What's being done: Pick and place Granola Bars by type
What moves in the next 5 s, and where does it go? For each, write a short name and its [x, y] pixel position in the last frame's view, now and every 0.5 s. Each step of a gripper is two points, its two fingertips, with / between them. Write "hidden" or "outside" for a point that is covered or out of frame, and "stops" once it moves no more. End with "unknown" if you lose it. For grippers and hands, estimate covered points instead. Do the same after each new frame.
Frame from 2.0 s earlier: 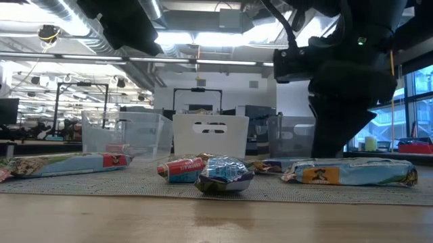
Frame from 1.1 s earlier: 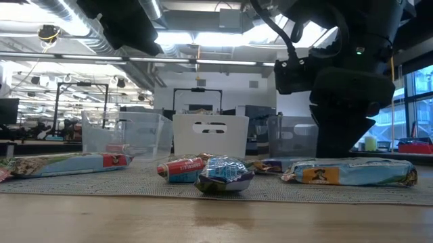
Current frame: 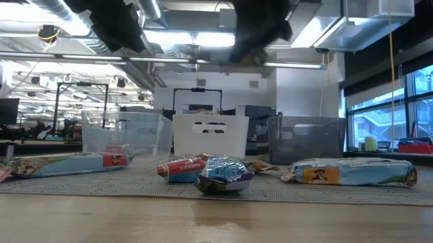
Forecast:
granola bar with dark blue label: [233, 62] [224, 95] [216, 122] [214, 131] hidden hidden hidden hidden hidden hidden hidden
robot's left gripper: [143, 51]/[134, 34] [142, 51]/[134, 33] [142, 50]/[134, 33] [142, 51]/[134, 33] [142, 51]/[134, 33] [143, 50]/[135, 32] [144, 50]/[137, 33] [151, 51]/[145, 37] stops
robot's right gripper: [233, 62]/[239, 66] [214, 81]/[221, 82] [214, 128]/[221, 128] [213, 135]/[221, 135] [212, 136]/[221, 135] [210, 92]/[223, 97] [273, 31]/[268, 49] outside/[330, 25] [343, 5]/[330, 35] [406, 141]/[375, 138] [357, 173]/[336, 166]

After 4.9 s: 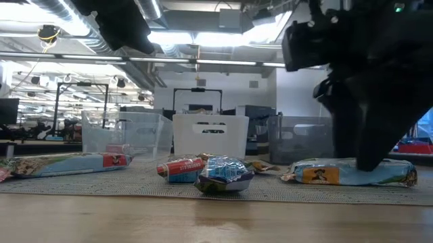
granola bar with orange label: [350, 172] [350, 172] [349, 172] [344, 151] [333, 98] [299, 45] [301, 103] [304, 124] [302, 126] [301, 134] [300, 143]
robot's right gripper: [363, 169]/[341, 163] [358, 175]/[336, 168] [354, 189]/[337, 179] [360, 189]/[349, 185] [329, 108]/[327, 111] [289, 49]/[296, 51] [291, 107]/[299, 107] [295, 127]/[302, 127] [289, 126]/[297, 127] [289, 126]/[297, 127] [284, 115]/[300, 116]

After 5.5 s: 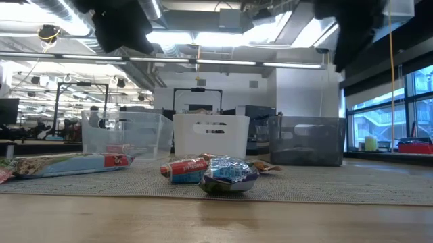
granola bar with red label: [66, 165] [66, 165] [66, 165] [66, 165] [66, 165] [66, 165] [66, 165] [66, 165] [72, 153] [113, 87] [137, 95]
granola bar with red label: [186, 169] [186, 169] [186, 169] [186, 169] [186, 169] [185, 169] [185, 169] [187, 170] [196, 170] stops
granola bar with purple wrapper ends: [229, 175] [229, 175] [229, 175] [229, 175] [228, 175] [227, 175] [227, 175] [230, 176] [243, 177] stops
robot's left gripper: [151, 52]/[149, 36] [154, 64]/[161, 45] [109, 119]/[124, 117] [91, 148]/[111, 150] [93, 159]/[114, 159] [88, 169]/[109, 170] [90, 169]/[111, 170] [90, 170]/[109, 171] [90, 161]/[102, 160] [136, 83]/[147, 77] [145, 93]/[155, 92]
robot's right gripper: [335, 65]/[337, 72] [372, 65]/[367, 78] [380, 78]/[371, 89] [380, 79]/[371, 88] [380, 78]/[371, 88] [380, 78]/[371, 88] [380, 78]/[371, 88] [380, 79]/[371, 88] [380, 79]/[371, 88] [380, 79]/[371, 88] [377, 76]/[369, 87]

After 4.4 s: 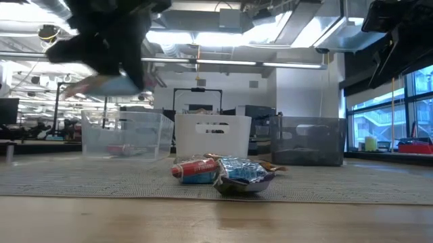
granola bar with red label: [108, 86] [132, 93] [133, 124] [131, 143] [135, 151] stops
robot's left gripper: [129, 95]/[141, 90] [148, 83]/[158, 81] [136, 125]/[146, 125] [137, 126]/[147, 126] [138, 123]/[149, 123] [160, 81]/[167, 76] [156, 35]/[158, 24] outside outside outside [127, 0]/outside
robot's right gripper: [380, 79]/[371, 88] [378, 76]/[369, 87] [377, 76]/[370, 87] [377, 76]/[370, 87] [377, 76]/[370, 87] [356, 55]/[349, 70] [296, 47]/[298, 58] [253, 76]/[265, 83] [233, 128]/[250, 129] [223, 137]/[241, 137] [226, 147]/[248, 146]

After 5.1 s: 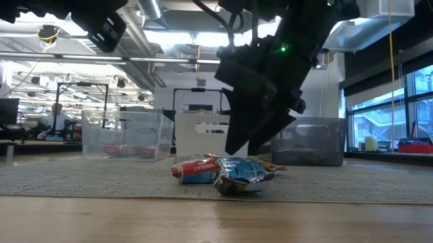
granola bar with orange wrapper ends: [245, 164] [245, 164] [245, 164] [246, 163] [237, 142] [248, 114] [291, 121] [303, 127] [300, 128] [299, 144] [299, 145]
granola bar with red label: [196, 170] [196, 170] [196, 170] [196, 170] [178, 170] [170, 170] stops
granola bar with purple wrapper ends: [243, 177] [243, 177] [243, 177] [243, 177] [221, 177] [212, 178] stops
robot's left gripper: [127, 1]/outside [127, 2]/outside [127, 2]/outside [127, 2]/outside [127, 2]/outside [126, 2]/outside [129, 7]/outside [130, 8]/outside stops
robot's right gripper: [228, 151]/[250, 149] [227, 161]/[248, 161] [229, 166]/[245, 165] [234, 171]/[246, 170] [227, 157]/[235, 158] [264, 96]/[268, 95] [298, 105]/[302, 98] [310, 134]/[314, 127] [304, 132]/[308, 125] [296, 130]/[300, 124] [285, 109]/[295, 103]

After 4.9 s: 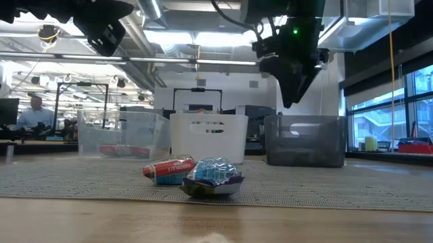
granola bar with red label: [170, 170] [170, 170] [170, 170] [170, 170] [170, 170] [170, 170] [170, 170] [170, 170] [169, 171] [163, 170] [154, 169]
robot's left gripper: [131, 10]/outside [131, 10]/outside [148, 14]/outside [191, 26]/[195, 8] [206, 100]/[222, 91] [161, 124]/[178, 118] [157, 126]/[181, 119] [172, 127]/[201, 116] [157, 167]/[189, 161] [156, 170]/[187, 164] [160, 169]/[180, 165]
robot's right gripper: [286, 109]/[295, 104] [292, 83]/[303, 79] [305, 48]/[308, 65] [340, 50]/[334, 63] [352, 85]/[346, 95] stops

